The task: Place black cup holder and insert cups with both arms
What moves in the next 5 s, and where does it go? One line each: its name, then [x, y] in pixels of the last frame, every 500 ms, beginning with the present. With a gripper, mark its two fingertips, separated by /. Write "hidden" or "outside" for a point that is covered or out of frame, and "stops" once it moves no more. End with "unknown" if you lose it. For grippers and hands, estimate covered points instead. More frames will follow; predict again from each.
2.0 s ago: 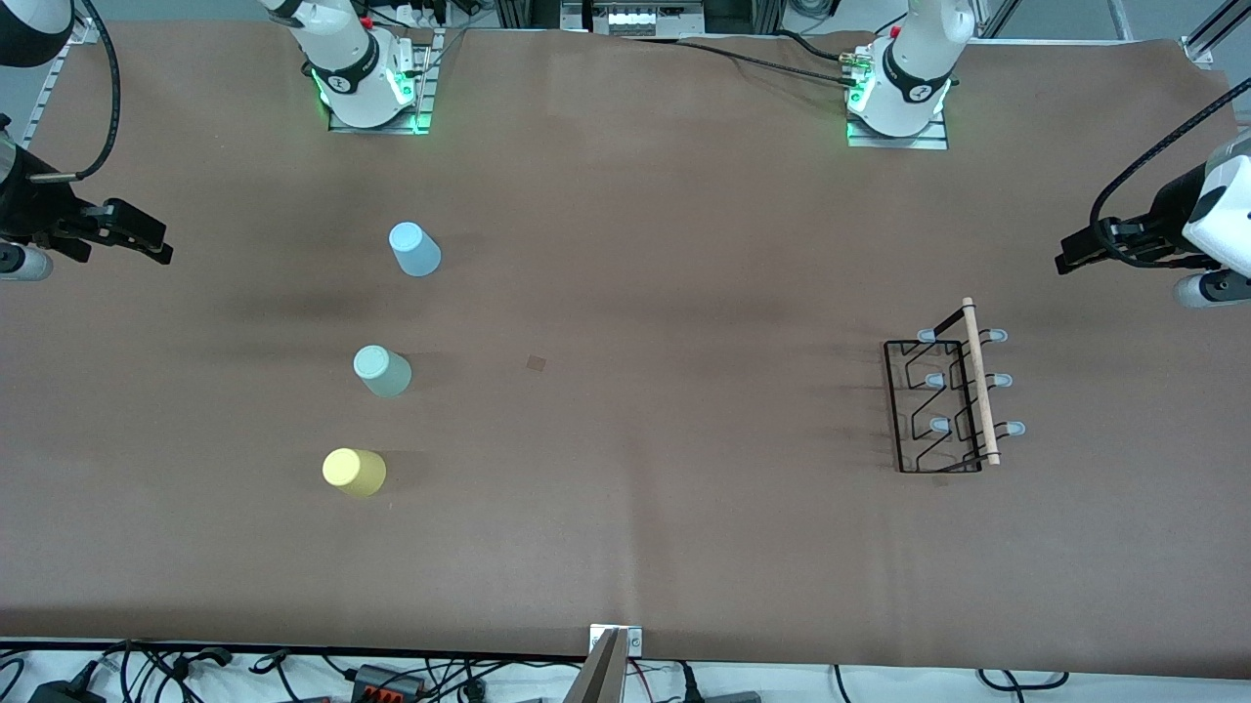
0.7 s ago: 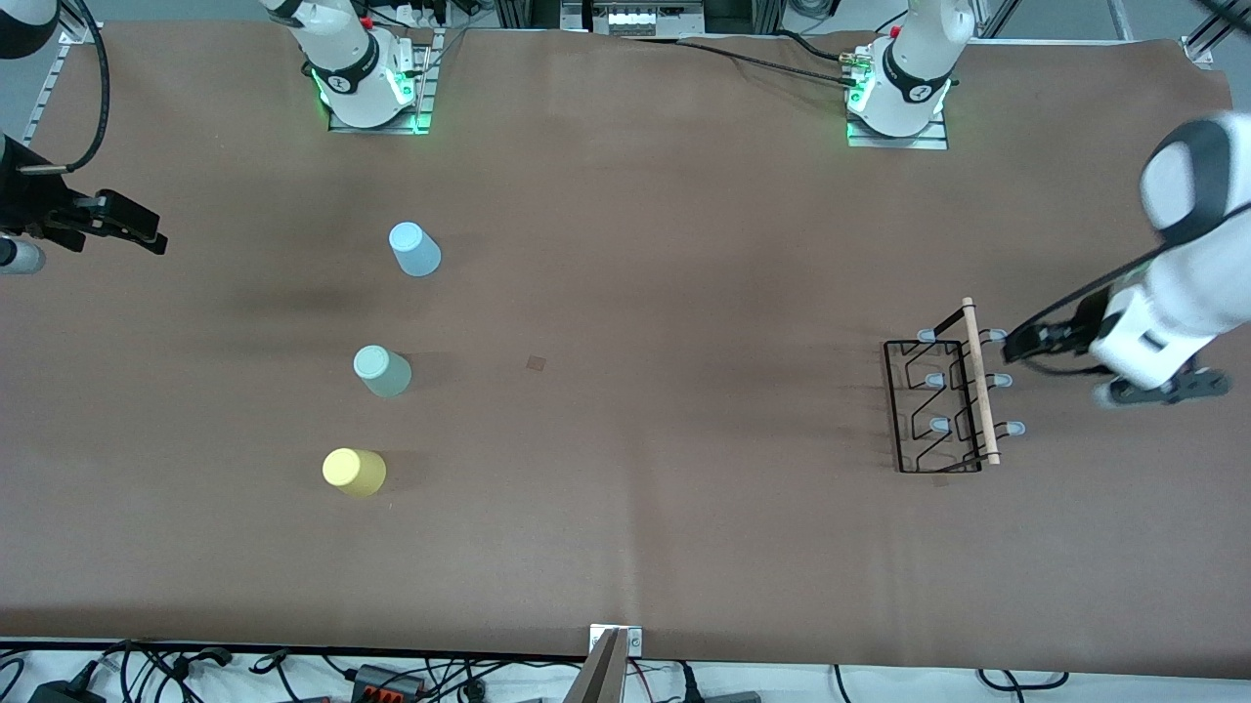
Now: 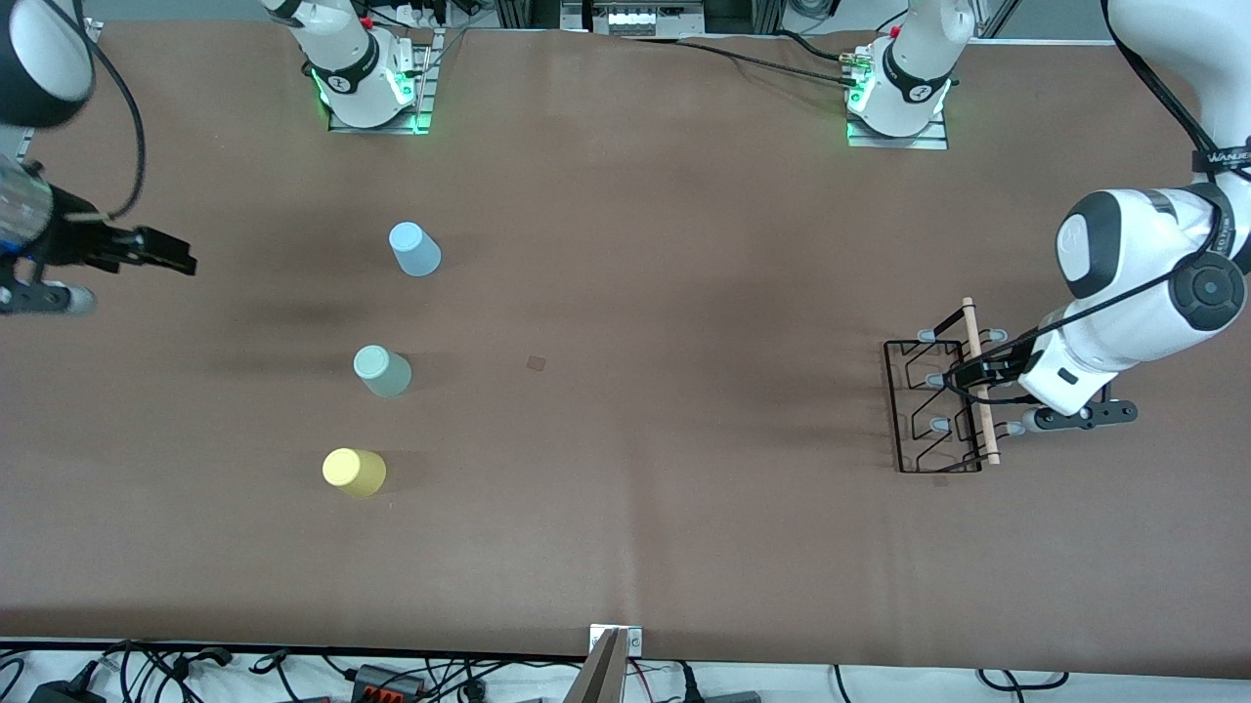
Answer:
black wire cup holder with wooden handle: [950, 396] [950, 396] [949, 397] [935, 400] [865, 401] [704, 387] [639, 378] [618, 370] [598, 363] stops
pale green cup: [381, 369] [381, 369] [381, 369] [381, 369] [381, 369] [381, 369] [380, 367] [379, 364] [379, 360] [455, 331] [524, 303]
robot's left gripper: [959, 385]/[1017, 379] [955, 383]/[998, 380] [960, 383]/[987, 380] [966, 381]/[975, 381] [879, 381]/[889, 382] [701, 342]/[712, 344] [594, 342]/[604, 344] [583, 345]/[593, 346] [587, 340]/[603, 342] [730, 370]/[769, 364] [898, 381]/[962, 363]
robot's right gripper: [123, 268]/[192, 270] [259, 340]/[319, 340] [325, 345]/[379, 351] [348, 353]/[397, 364] [352, 356]/[401, 366] [354, 360]/[397, 368] [350, 367]/[386, 374] [316, 359]/[358, 365] [348, 349]/[389, 353] [429, 315]/[469, 317] [496, 285]/[536, 288]

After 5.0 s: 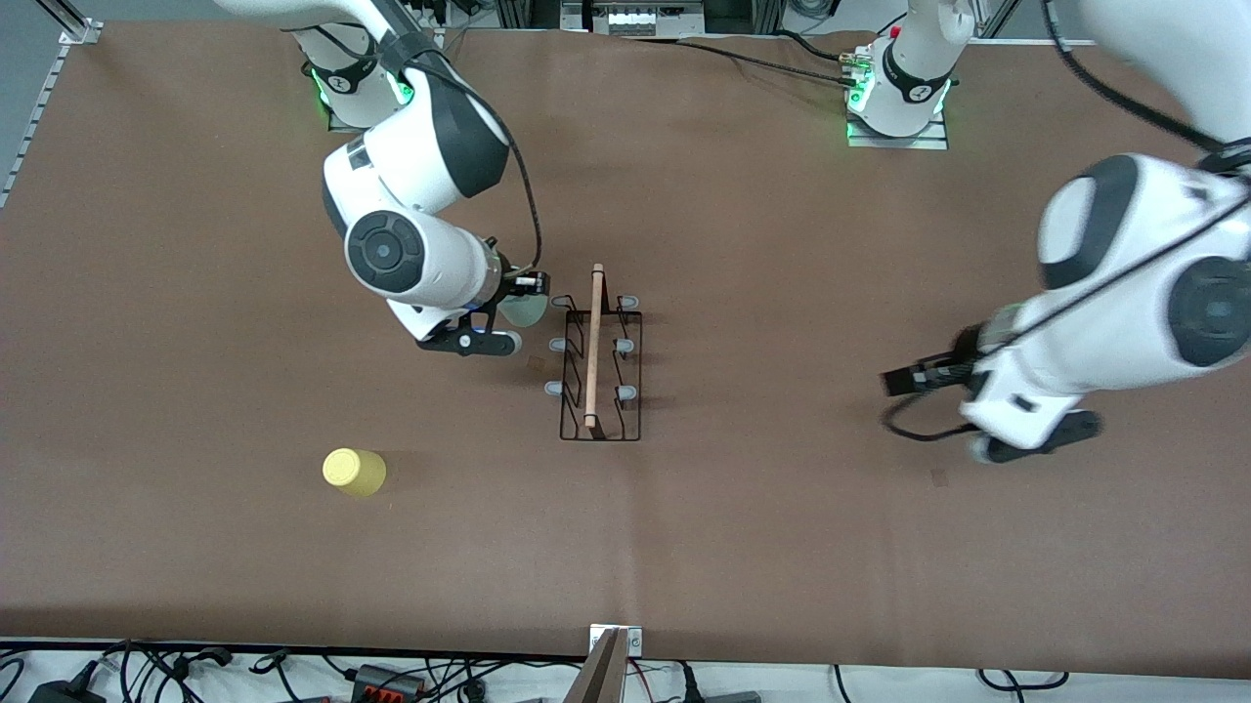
pale green cup: [522, 303] [547, 307] [562, 308] stops
yellow cup: [354, 471] [354, 471] [354, 471] [354, 471] [354, 471] [354, 471] [354, 471] [354, 469] [354, 466] [384, 451] [468, 428]
robot's left gripper: [884, 382]/[949, 365] [1038, 296]/[1112, 273] [1016, 311]/[1088, 292] [1012, 279]/[1084, 266] [1039, 272]/[1112, 258] stops
robot's right gripper: [493, 286]/[534, 289] [517, 290]/[557, 294] [533, 289]/[572, 292] [529, 294]/[583, 301] [413, 354]/[468, 377] [306, 431]/[362, 442] [316, 459]/[371, 464] [316, 468]/[371, 469] [326, 473]/[364, 473] [343, 449]/[386, 446] [434, 428]/[476, 422]

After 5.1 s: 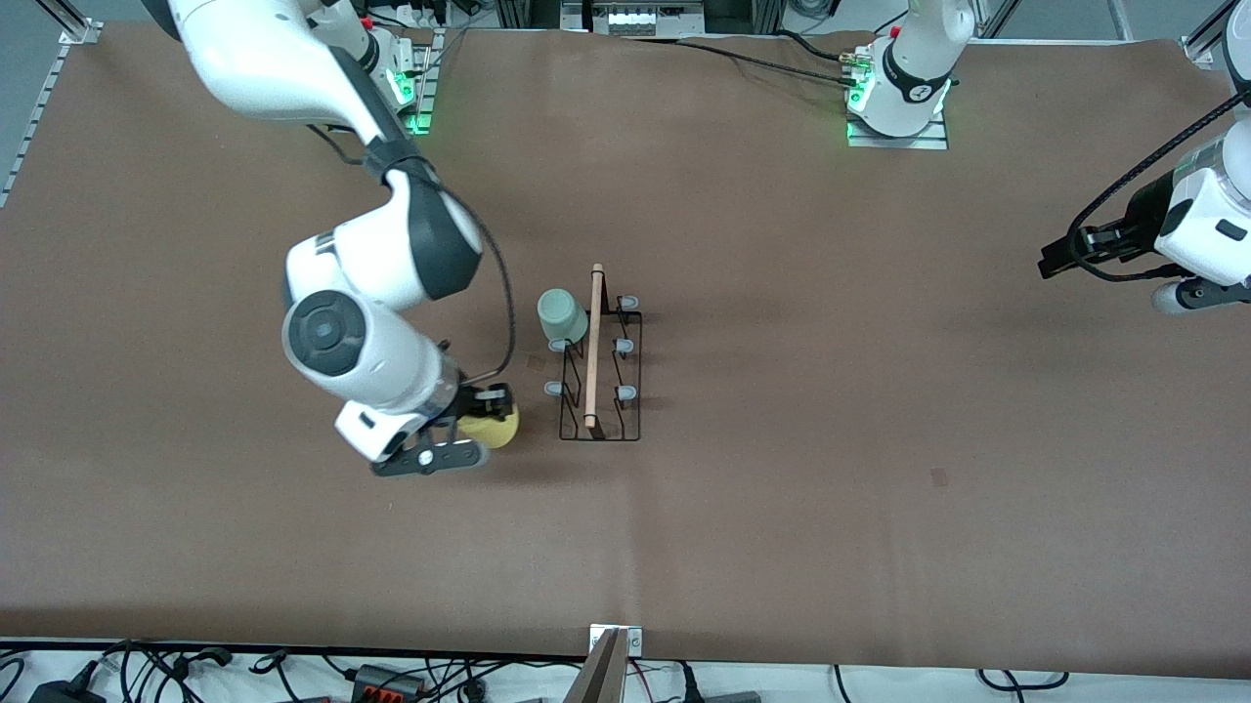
yellow cup: [489, 424] [540, 404] [553, 402] stops
robot's right gripper: [458, 420]/[501, 415] [513, 396]/[555, 390] [522, 402]/[563, 396] [526, 404]/[574, 398] [448, 409]/[512, 406] [292, 420]/[360, 425] [141, 402]/[211, 408] [42, 324]/[120, 328] [79, 288]/[152, 292] [80, 267]/[153, 271] [77, 269]/[151, 273]

